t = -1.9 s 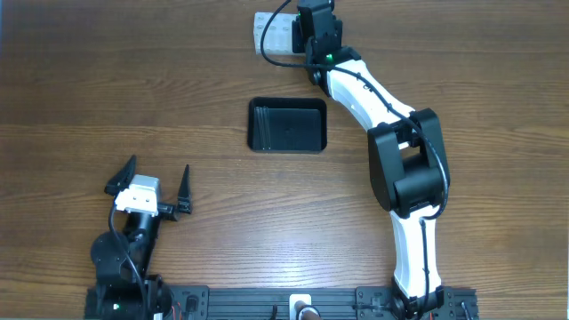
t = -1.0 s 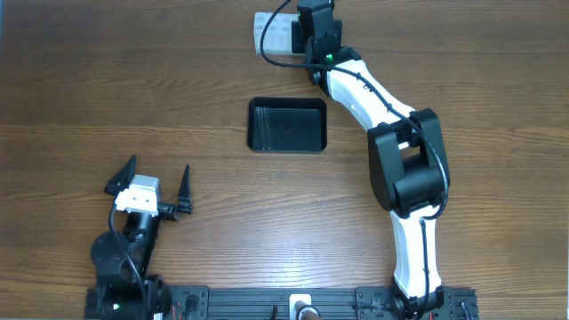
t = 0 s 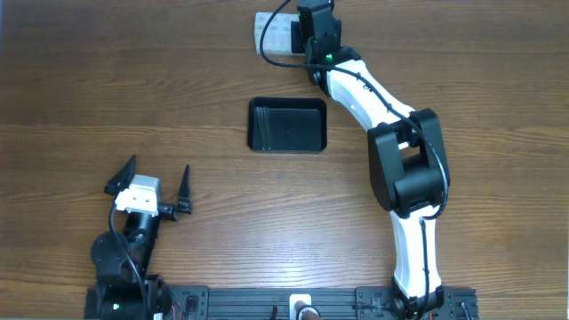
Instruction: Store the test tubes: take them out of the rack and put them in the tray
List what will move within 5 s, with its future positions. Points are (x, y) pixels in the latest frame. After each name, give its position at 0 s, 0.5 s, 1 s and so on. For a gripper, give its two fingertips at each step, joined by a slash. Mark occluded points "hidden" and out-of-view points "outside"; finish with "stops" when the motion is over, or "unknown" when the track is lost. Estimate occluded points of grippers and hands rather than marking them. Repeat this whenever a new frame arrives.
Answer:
clear test tube: hidden hidden hidden hidden (294, 97) (290, 113) (289, 121) (290, 127) (293, 129) (298, 128) (303, 127)
right gripper: (309, 27)/(317, 27) (309, 27)/(317, 27) (317, 36)/(324, 36) (324, 44)/(331, 45) (299, 81)/(306, 82) (288, 104)/(295, 105) (287, 112)/(294, 113) (286, 117)/(294, 119) (288, 106)/(299, 109) (291, 85)/(306, 89) (293, 64)/(313, 68)

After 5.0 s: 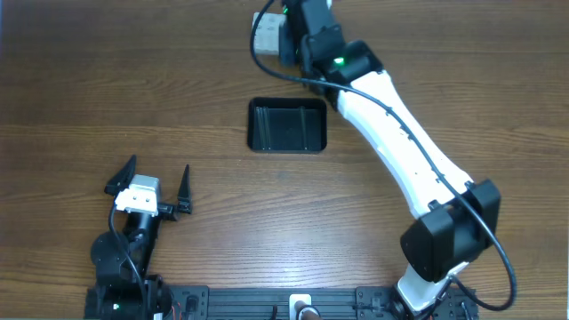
clear test tube: hidden hidden hidden hidden hidden hidden hidden hidden hidden (304, 95) (297, 118)
right gripper: (293, 64)/(313, 68) (298, 48)/(319, 51) (303, 31)/(325, 34) (306, 23)/(324, 24) (308, 19)/(319, 20) (309, 17)/(317, 17) (310, 16)/(318, 17) (313, 20)/(321, 21) (328, 42)/(335, 43) (302, 85)/(310, 87) (294, 108)/(302, 109)

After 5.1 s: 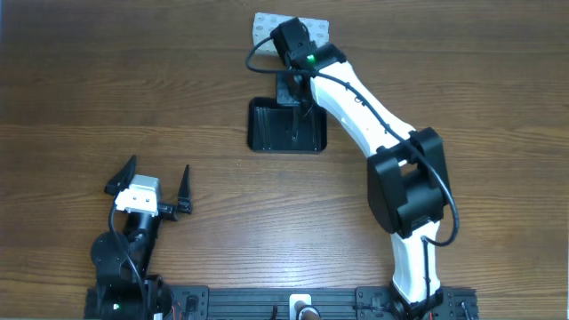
clear test tube: (295, 123) (296, 129) (296, 131) (299, 129) (304, 127) stops
right gripper: (293, 112)/(300, 114) (293, 118)/(300, 120) (292, 120)/(301, 122) (288, 114)/(306, 116) (351, 81)/(387, 74) (388, 108)/(439, 99) (390, 148)/(446, 148) (387, 158)/(442, 156) (383, 162)/(438, 158) stops

